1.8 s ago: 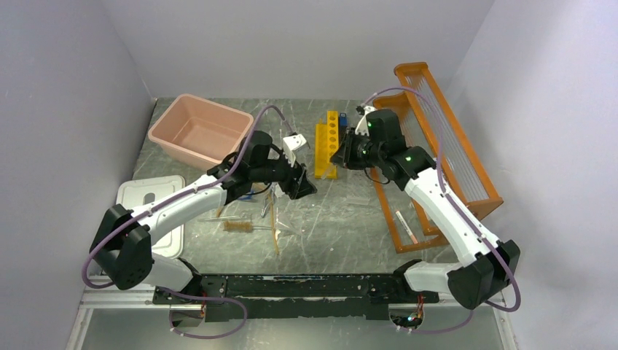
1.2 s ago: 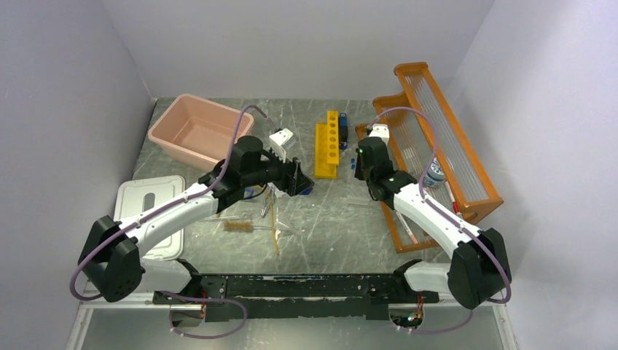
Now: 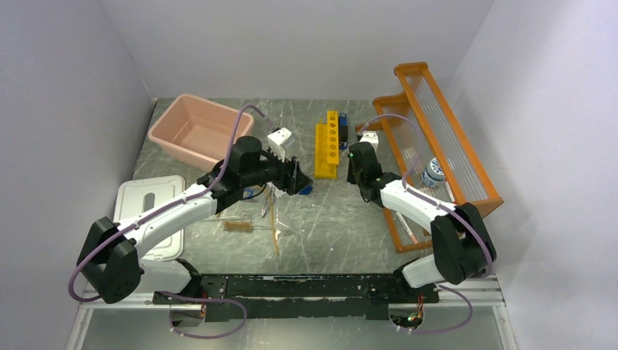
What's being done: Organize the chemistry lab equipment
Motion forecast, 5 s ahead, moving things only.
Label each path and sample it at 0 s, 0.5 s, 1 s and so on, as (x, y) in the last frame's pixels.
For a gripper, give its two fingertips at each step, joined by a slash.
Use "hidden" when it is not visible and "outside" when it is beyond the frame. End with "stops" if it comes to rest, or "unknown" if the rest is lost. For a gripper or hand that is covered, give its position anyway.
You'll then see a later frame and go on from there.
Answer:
clear cylinder with blue base: (304, 186) (304, 186) (304, 186) (304, 186) (304, 186) (306, 184) (305, 167) (261, 120) (224, 134) stops
robot's left gripper: (299, 169)/(312, 181) (294, 168)/(308, 179) (279, 166)/(299, 174) (260, 164)/(283, 166) (291, 176)/(304, 185) (308, 172)/(315, 180) (315, 154)/(318, 157) (258, 100)/(262, 100) (217, 123)/(220, 121) (219, 134)/(222, 131) (216, 135)/(222, 127)
robot's right gripper: (353, 170)/(356, 171) (350, 170)/(363, 171) (348, 158)/(365, 159) (323, 181)/(338, 179) (322, 178)/(336, 177) (334, 166)/(347, 167) (338, 158)/(351, 159) (332, 153)/(344, 154) (321, 152)/(332, 155) (313, 143)/(324, 144) (311, 145)/(324, 144)

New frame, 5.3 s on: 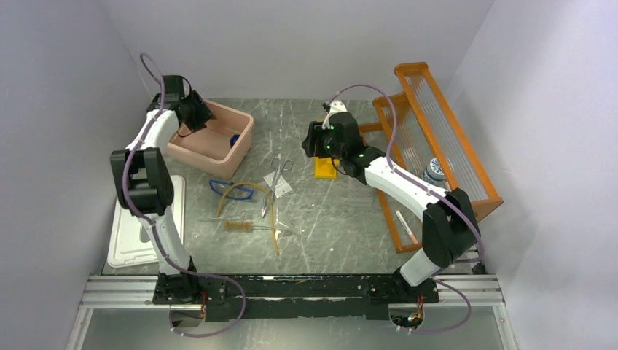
metal crucible tongs: (274, 185) (274, 185) (274, 185) (274, 185) (274, 185) (275, 185) (282, 182) (287, 181) (287, 181) (282, 170) (276, 158)
robot's left gripper: (208, 125)/(218, 118) (216, 127)/(230, 124) (230, 145)/(244, 145) (231, 146)/(246, 147) (231, 146)/(247, 147) (231, 145)/(246, 147) (239, 156)/(254, 156) (264, 169)/(276, 165) (277, 179)/(289, 171) (277, 165)/(288, 155) (279, 156)/(281, 154)
robot's right gripper: (303, 145)/(316, 143) (273, 183)/(281, 181) (268, 182)/(278, 182) (263, 193)/(275, 195) (264, 185)/(275, 188) (275, 184)/(278, 185) (285, 185)/(288, 186) (290, 176)/(290, 176) (287, 174)/(287, 174) (278, 167)/(278, 167) (277, 165)/(277, 165)

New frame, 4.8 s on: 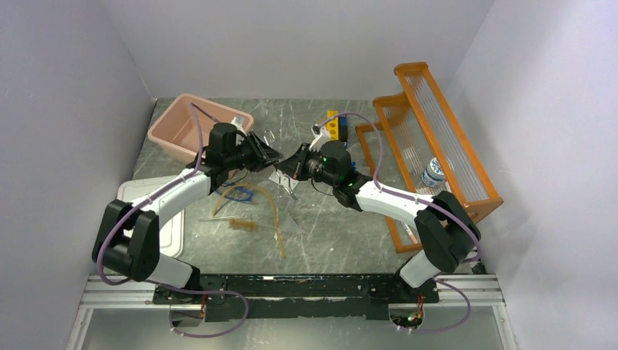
metal crucible tongs: (278, 161) (273, 151) (219, 117) (212, 132) (213, 134) (214, 135) (214, 137) (208, 144) hidden hidden hidden
clear plastic funnel: (290, 223) (290, 223) (290, 223) (290, 223) (290, 223) (290, 223) (290, 223) (290, 223) (290, 223) (290, 223) (286, 210)
robot's left gripper: (279, 159)/(282, 156) (276, 149)/(278, 148) (222, 110)/(222, 110) (206, 123)/(206, 123) (213, 129)/(214, 127) (212, 131)/(219, 121) (198, 106)/(212, 96) (207, 124)/(224, 120) (220, 144)/(237, 142) (231, 149)/(247, 148) (244, 160)/(258, 160)
robot's right gripper: (278, 165)/(278, 165) (277, 155)/(288, 156) (288, 132)/(301, 132) (297, 130)/(311, 130) (308, 126)/(323, 126) (307, 119)/(322, 119) (287, 139)/(303, 135) (279, 191)/(294, 185) (303, 215)/(315, 208) (301, 232)/(310, 223) (297, 220)/(297, 220)

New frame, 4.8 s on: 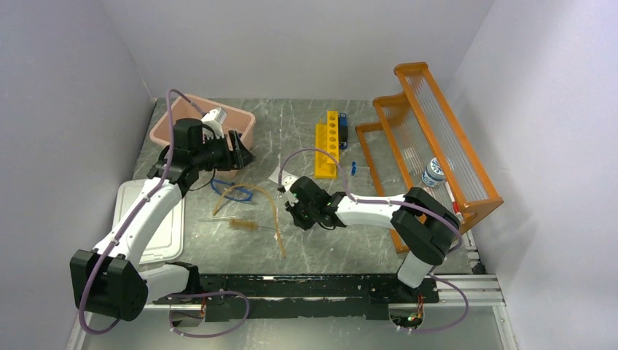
clear plastic funnel: (287, 219) (285, 191) (272, 158) (270, 162) (264, 145) (237, 127) (218, 123) (216, 127) (214, 131) (214, 131) hidden
robot's left gripper: (241, 158)/(255, 157) (251, 158)/(265, 157) (265, 142)/(274, 141) (271, 150)/(275, 151) (271, 143)/(271, 143) (223, 103)/(223, 103) (231, 127)/(231, 127) (230, 127)/(238, 126) (209, 117)/(226, 113) (204, 123)/(221, 119) (206, 149)/(222, 145)
robot's right gripper: (297, 222)/(298, 221) (292, 198)/(292, 198) (277, 168)/(277, 168) (274, 171)/(275, 171) (271, 165)/(279, 157) (287, 140)/(300, 134) (286, 141)/(299, 136) (285, 145)/(298, 140) (284, 146)/(297, 142) (266, 172)/(276, 167) (263, 193)/(270, 189)

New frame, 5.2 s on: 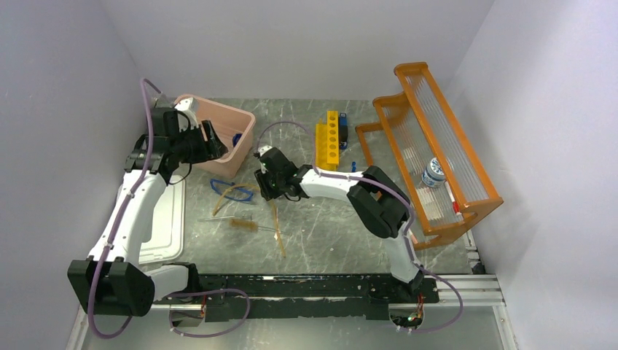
amber rubber tubing: (256, 208) (257, 206) (252, 184) (248, 157) (262, 155) (267, 153) (267, 150) (266, 152) (265, 152) (256, 137) (239, 128)
robot's left gripper: (210, 152)/(227, 149) (204, 151)/(221, 147) (209, 149)/(226, 145) (229, 135)/(242, 131) (247, 125)/(256, 130) (264, 132)/(264, 133) (258, 129)/(265, 139) (271, 136)/(274, 150) (277, 144)/(277, 145) (273, 136)/(273, 136) (230, 105)/(230, 105)
robot's right gripper: (263, 194)/(270, 191) (266, 188)/(266, 188) (261, 163)/(261, 163) (259, 143)/(259, 143) (269, 133)/(269, 133) (262, 133)/(262, 133) (270, 132)/(270, 132) (277, 133)/(277, 133) (277, 138)/(277, 138) (278, 139)/(285, 126) (289, 118)/(304, 103)

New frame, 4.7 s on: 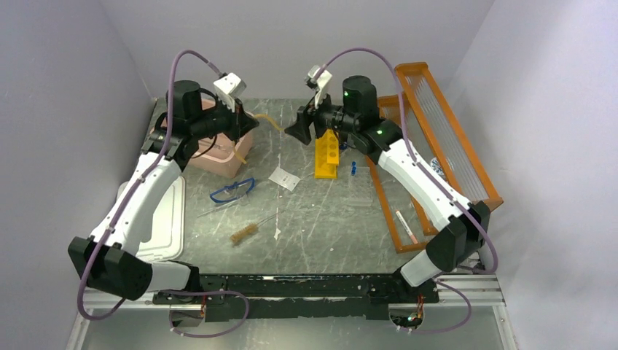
amber rubber tubing: (252, 130) (228, 127) (220, 126) (213, 125) (211, 132) stops
test tube brush: (255, 226) (255, 226) (255, 226) (255, 226) (255, 226) (255, 226) (255, 226) (255, 226) (256, 224) (260, 208) (264, 191)
robot's left gripper: (259, 122)/(259, 122) (220, 104)/(220, 104) (200, 104)/(200, 104) (193, 107)/(193, 107) (182, 111)/(193, 107) (192, 102)/(207, 99) (206, 152)/(220, 149) (200, 149)/(214, 145) (200, 149)/(214, 145) stops
robot's right gripper: (285, 129)/(298, 114) (290, 123)/(305, 110) (291, 125)/(306, 112) (291, 124)/(307, 111) (289, 127)/(304, 115) (269, 154)/(282, 144) (270, 210)/(278, 196) (271, 223)/(272, 213) (265, 224)/(266, 212) (262, 217)/(262, 216) (275, 214)/(275, 214)

